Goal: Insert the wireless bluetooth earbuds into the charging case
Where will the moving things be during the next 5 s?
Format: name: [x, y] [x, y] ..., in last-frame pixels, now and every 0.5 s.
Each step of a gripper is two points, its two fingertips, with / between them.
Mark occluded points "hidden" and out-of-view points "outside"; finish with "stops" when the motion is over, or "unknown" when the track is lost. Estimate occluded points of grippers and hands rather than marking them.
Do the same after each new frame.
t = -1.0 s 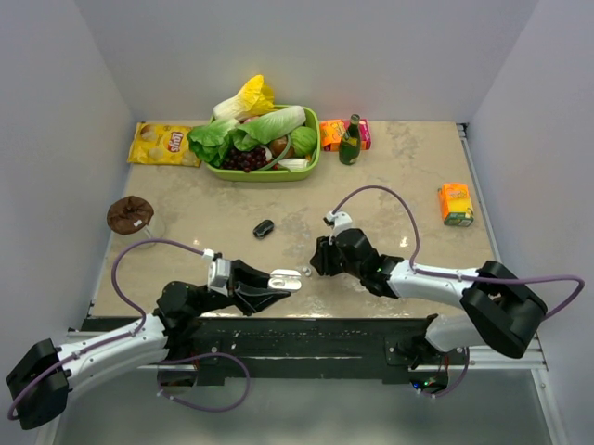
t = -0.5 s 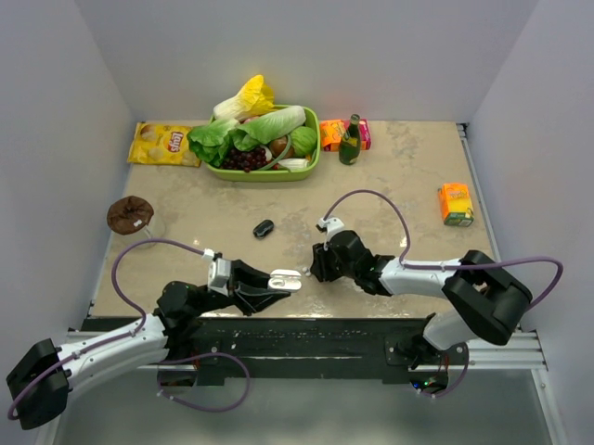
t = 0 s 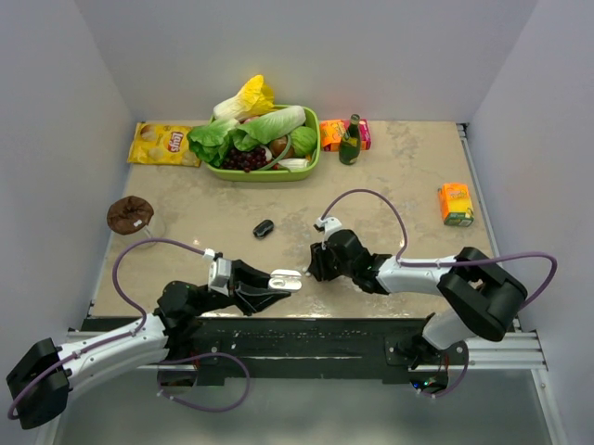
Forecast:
white charging case: [285, 280] [285, 280] [285, 280] [285, 279] [293, 283] [298, 286] stops
white earbud: [307, 272] [307, 272] hidden [319, 238] [319, 244] [313, 283] [309, 292] stops
robot's left gripper: [289, 282]/[290, 291] [289, 282]/[290, 291] [289, 282]/[290, 291] [289, 282]/[290, 291] [296, 284]/[297, 292] [301, 288]/[301, 297] stops
robot's right gripper: [309, 269]/[317, 265] [304, 268]/[313, 264] [299, 272]/[305, 269] [310, 261]/[311, 261] [325, 227]/[325, 226] [316, 285]/[316, 284] [312, 292]/[312, 292] [309, 290]/[310, 289] stops

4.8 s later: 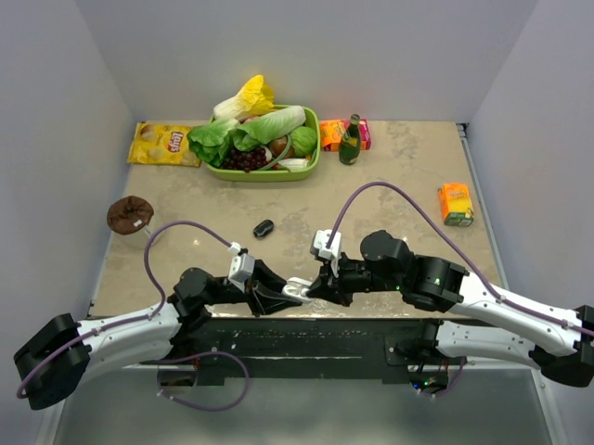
white charging case: [297, 289] [298, 287] [300, 286] [301, 286] [300, 286] [300, 286] [299, 275] [302, 253] [309, 237] [307, 237] [303, 238]
robot's left gripper: [302, 291]/[301, 301] [302, 290]/[302, 299] [303, 288]/[303, 297] [304, 288]/[304, 297] [303, 287]/[303, 296] [303, 287]/[303, 296] [303, 283]/[304, 292] [303, 244]/[309, 248] [312, 238]/[318, 241] [307, 237]/[316, 241] [272, 224]/[298, 230]
robot's right gripper: [307, 292]/[308, 290] [308, 292]/[309, 287] [311, 293]/[315, 280] [328, 251]/[329, 250] [312, 262]/[312, 262] [303, 273]/[304, 273] [315, 264]/[320, 259] [328, 258]/[336, 252] [327, 257]/[338, 251] stops

